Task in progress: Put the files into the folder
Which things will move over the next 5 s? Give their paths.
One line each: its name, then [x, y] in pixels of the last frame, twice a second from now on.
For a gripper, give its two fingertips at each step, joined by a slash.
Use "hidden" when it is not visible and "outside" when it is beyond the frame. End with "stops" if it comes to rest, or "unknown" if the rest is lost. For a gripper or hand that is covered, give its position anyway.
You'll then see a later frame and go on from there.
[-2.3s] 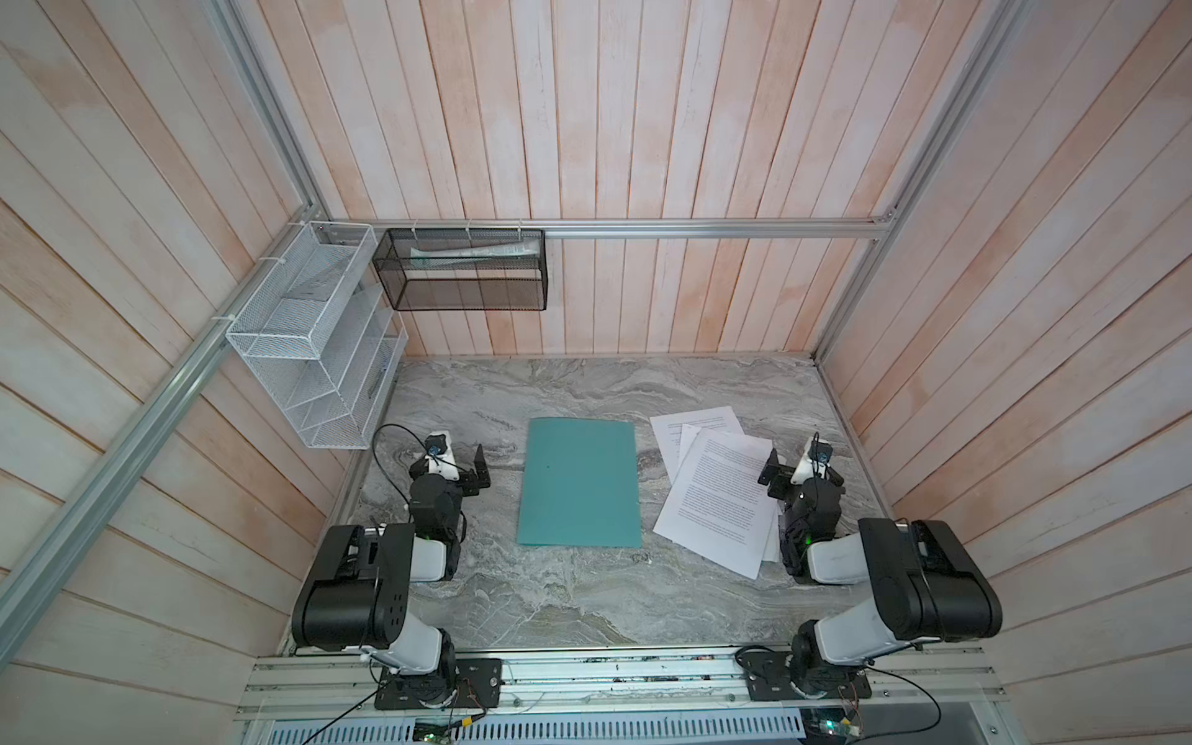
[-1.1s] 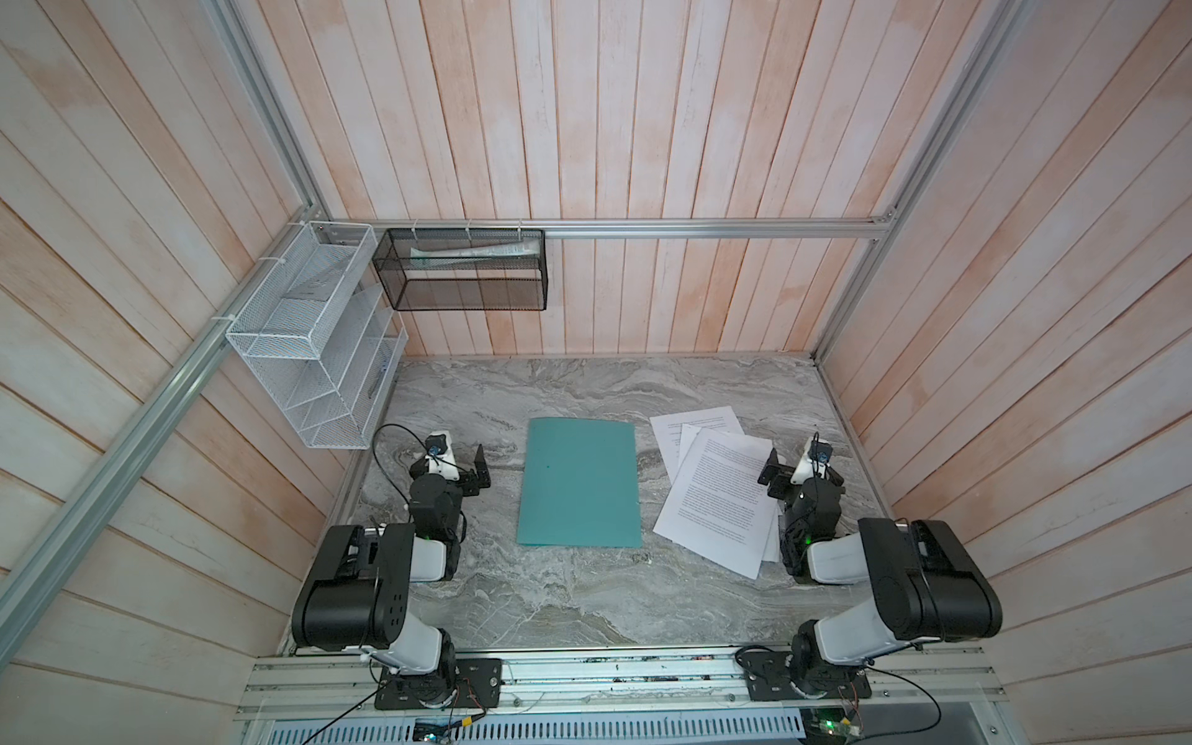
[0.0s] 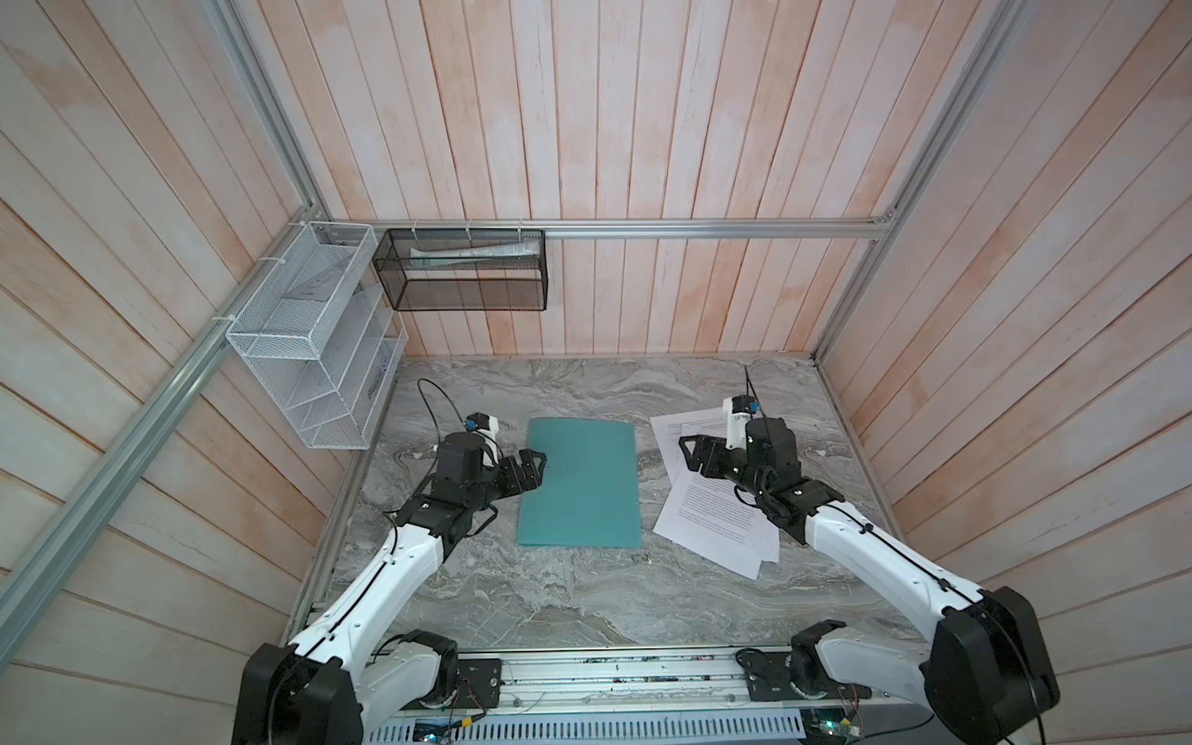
robot's left gripper: [506, 469]/[544, 458] [541, 547]/[564, 527] [541, 558]/[557, 532] [542, 540]/[551, 514] [537, 545]/[549, 517] [535, 550]/[549, 521] [532, 542]/[544, 513] [534, 539]/[545, 510] [540, 533]/[549, 510] [554, 522]/[554, 522] [554, 509]/[554, 509]
robot's right gripper: [682, 440]/[711, 443] [644, 470]/[662, 475] [630, 472]/[643, 478] [628, 472]/[638, 478] [627, 470]/[637, 476] [625, 470]/[634, 476] [623, 471]/[632, 477] [621, 473]/[629, 478] [618, 485]/[624, 489] [617, 488]/[621, 491] [627, 474]/[632, 478]

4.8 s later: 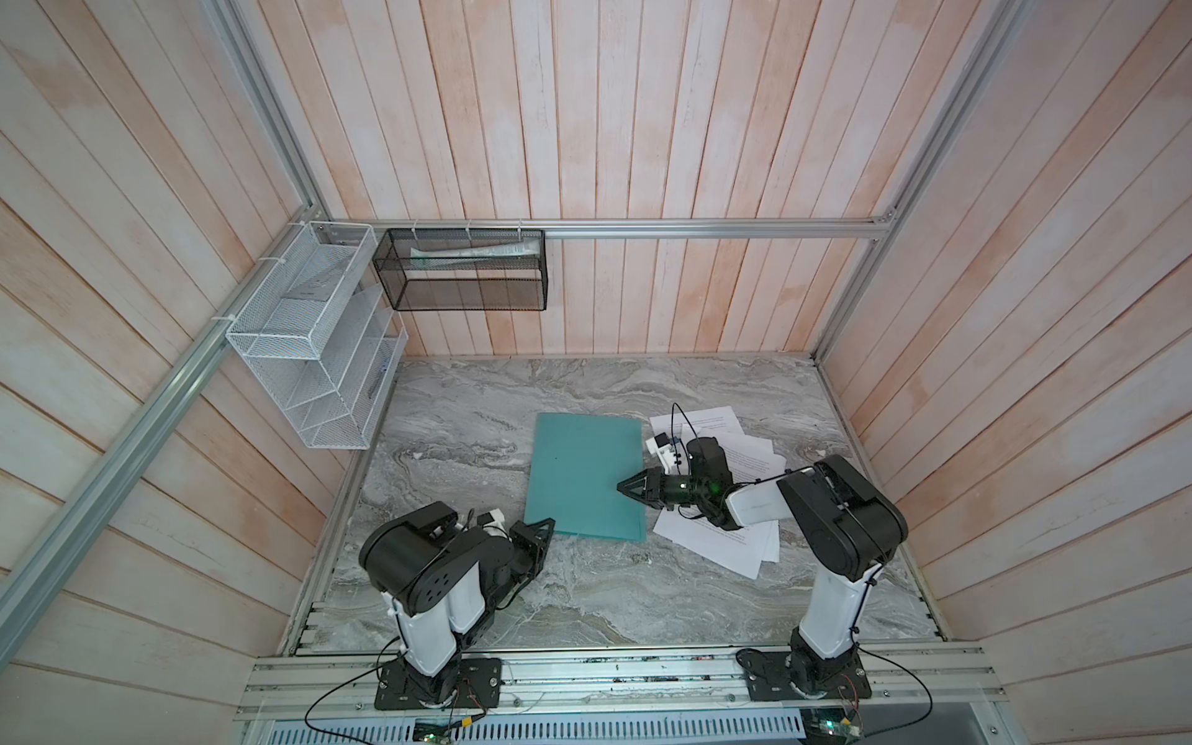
teal folder: [587, 477] [584, 476] [586, 478] [586, 478] [582, 476] [579, 473] [582, 472] [589, 470] [595, 478] [576, 489] [567, 492]
robot's left gripper: [552, 521]/[552, 521] [551, 502]/[551, 502] [554, 513]/[554, 513] [553, 515]/[554, 515] [544, 521]/[580, 499] [564, 506]/[614, 513] [578, 506]/[617, 517] [589, 504]/[590, 504] [545, 500]/[546, 500] [490, 535]/[511, 519] [451, 504]/[478, 483]
robot's right gripper: [618, 487]/[622, 490] [645, 474]/[652, 480] [643, 489]/[648, 495] [634, 494]/[634, 494] [625, 474]/[625, 474] [615, 470]/[615, 470] [611, 471]/[611, 471] [608, 464]/[609, 466] [621, 439]/[624, 446] [601, 467]/[605, 474] [626, 455]/[633, 463]

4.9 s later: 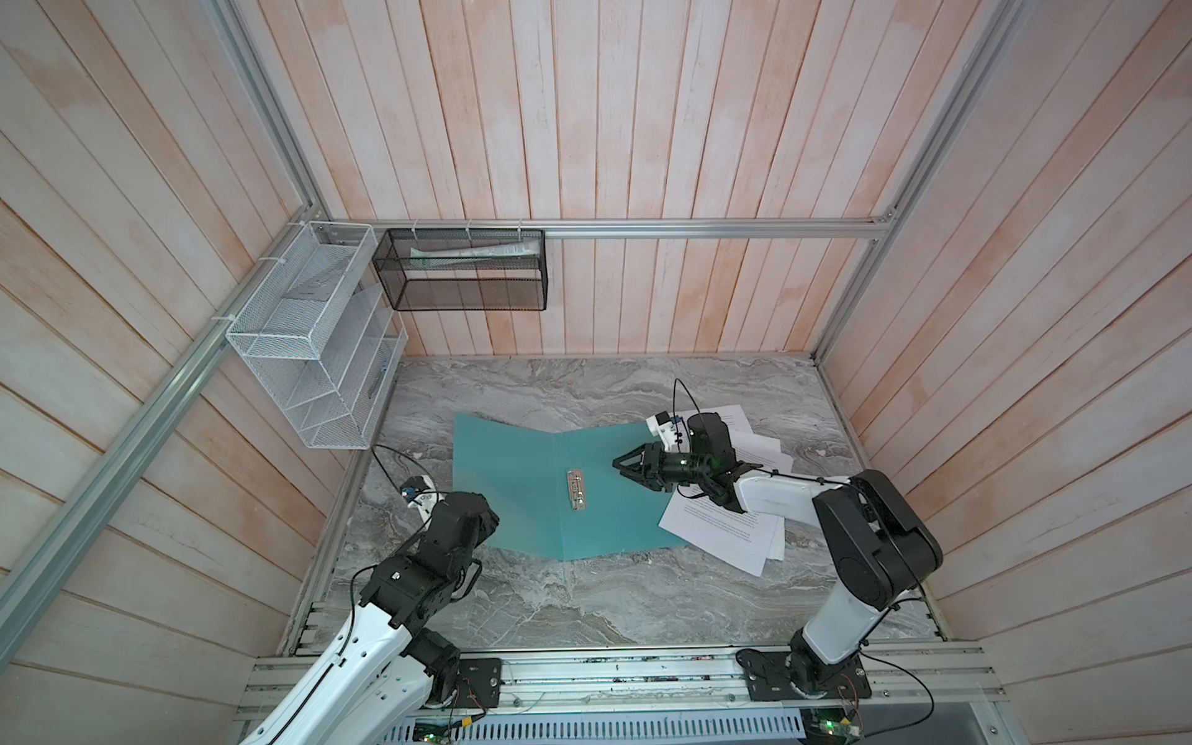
white sheet with dense text: [728, 499] [728, 499] [728, 499] [728, 499] [726, 499] [720, 497] [717, 495] [716, 490] [713, 483] [710, 475] [652, 436]
robot's left gripper: [457, 519]/[482, 497] [467, 449]/[498, 433] [588, 468]/[615, 466] [615, 472]/[638, 471] [648, 467]/[668, 467] [665, 481]/[683, 481] [669, 492]/[685, 492] [670, 493]/[684, 493] [665, 494]/[678, 493] [651, 437]/[664, 435] [585, 416]/[597, 412]
robot's right gripper: [615, 463]/[621, 470] [708, 435]/[722, 445] [774, 487]/[782, 498] [772, 510]/[778, 518] [763, 517]/[768, 525] [756, 517]/[760, 525] [753, 510]/[757, 518] [745, 507]/[747, 511] [739, 499]/[739, 499] [731, 470]/[731, 470] [667, 410]/[667, 410]

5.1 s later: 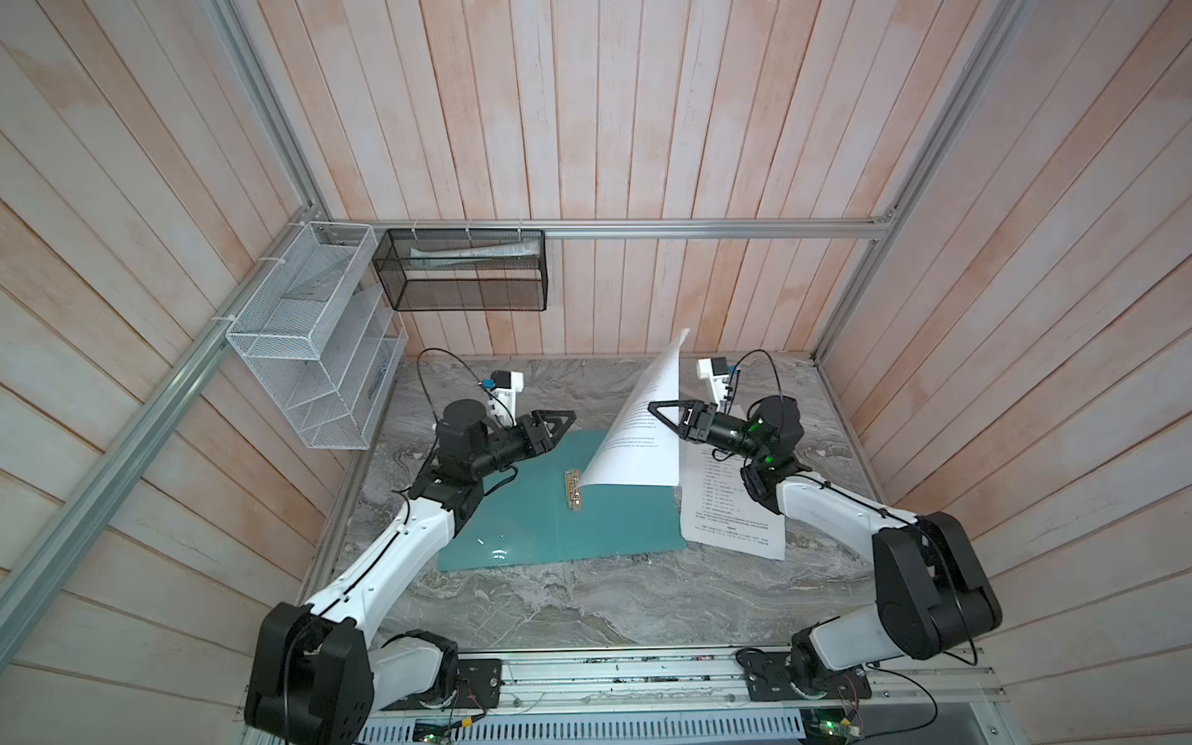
white sheet with dense text: [641, 428] [569, 436] [566, 462] [566, 469] [566, 468] [555, 473] [538, 482] [525, 488] stops
robot's left gripper: [562, 420]/[574, 415] [500, 466]/[513, 455] [475, 482]/[489, 467] [445, 516]/[466, 491] [440, 531]/[461, 503] stops
robot's right gripper: [650, 406]/[650, 406] [587, 431]/[587, 431] [584, 446]/[584, 446] [587, 461]/[587, 461] [587, 460]/[587, 460] [580, 467]/[580, 467] [563, 476]/[563, 476] [549, 476]/[549, 476] [537, 483]/[545, 486] [563, 468]/[575, 470] [555, 443]/[565, 444]

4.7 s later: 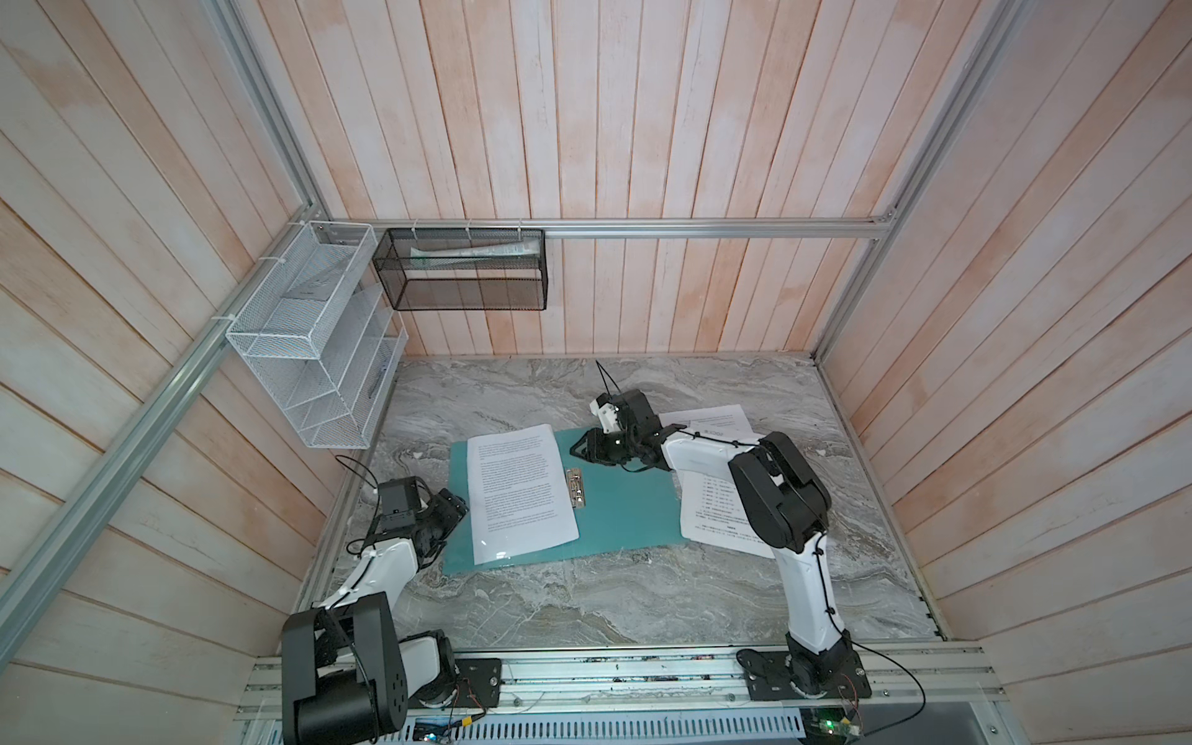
robot's right gripper: [570, 451]/[579, 453] [554, 450]/[564, 452] [549, 457]/[557, 459] [547, 465]/[552, 469] [538, 462]/[543, 465] [532, 466]/[532, 466] [530, 468]/[530, 468] [539, 452]/[539, 452] [550, 446]/[550, 446] [549, 462]/[549, 462] [537, 462]/[537, 462]

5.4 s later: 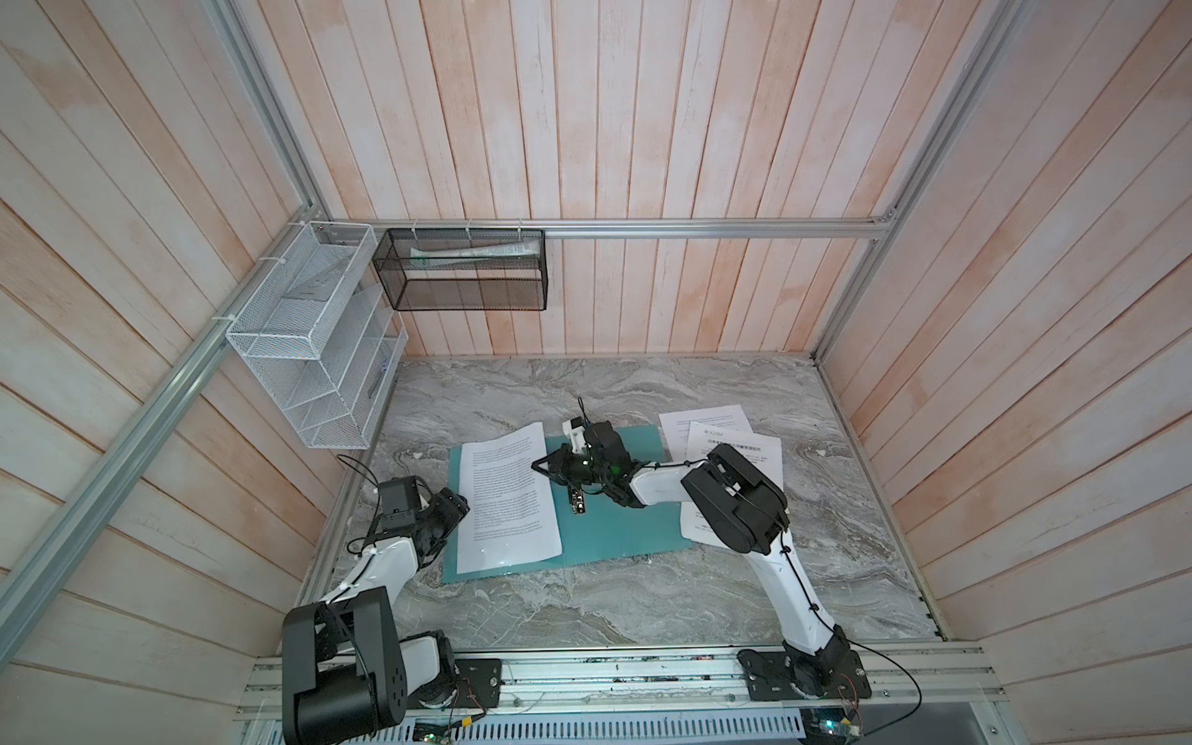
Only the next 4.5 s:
robot's right gripper: [532, 465]/[532, 465] [535, 470]/[535, 470] [533, 473]/[533, 473] [517, 477]/[517, 477] [529, 464]/[546, 470] [553, 522]/[562, 522] [546, 539]/[553, 540] [545, 547]/[545, 547] [542, 533]/[556, 533] [582, 462]/[605, 462]

